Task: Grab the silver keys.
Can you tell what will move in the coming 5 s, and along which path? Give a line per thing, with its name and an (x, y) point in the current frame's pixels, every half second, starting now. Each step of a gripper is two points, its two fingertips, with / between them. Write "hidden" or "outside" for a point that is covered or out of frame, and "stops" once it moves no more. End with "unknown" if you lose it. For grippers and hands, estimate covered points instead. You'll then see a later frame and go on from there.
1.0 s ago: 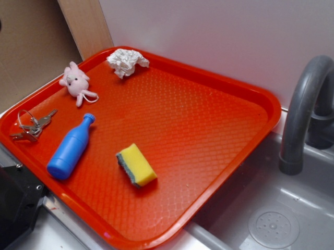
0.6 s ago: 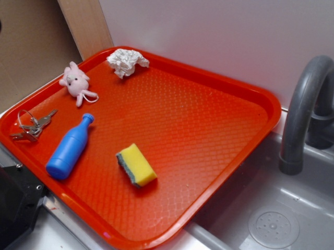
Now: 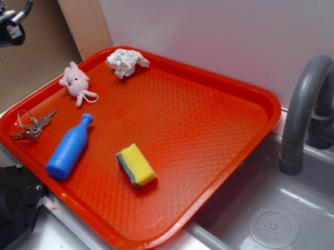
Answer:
robot's right gripper: outside/(8, 42) outside/(4, 64) outside/(3, 82) outside/(6, 101) outside/(8, 107) outside/(9, 115) outside/(15, 120) outside/(13, 111) outside/(26, 103) (18, 118)/(52, 116) (29, 119)/(47, 118)

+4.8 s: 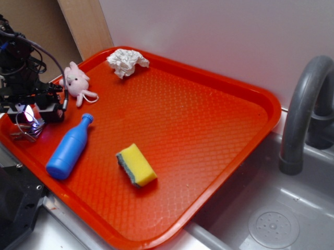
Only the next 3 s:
silver keys on a ring: (30, 128) (30, 129) (29, 130) (29, 132) (28, 134) (28, 132) (18, 104)
robot's right gripper: (27, 118)/(50, 117) (26, 119)/(49, 118) (24, 117)/(58, 116) (28, 123)/(62, 122) (24, 130)/(53, 131) (28, 128)/(40, 129) (4, 77)/(13, 78)

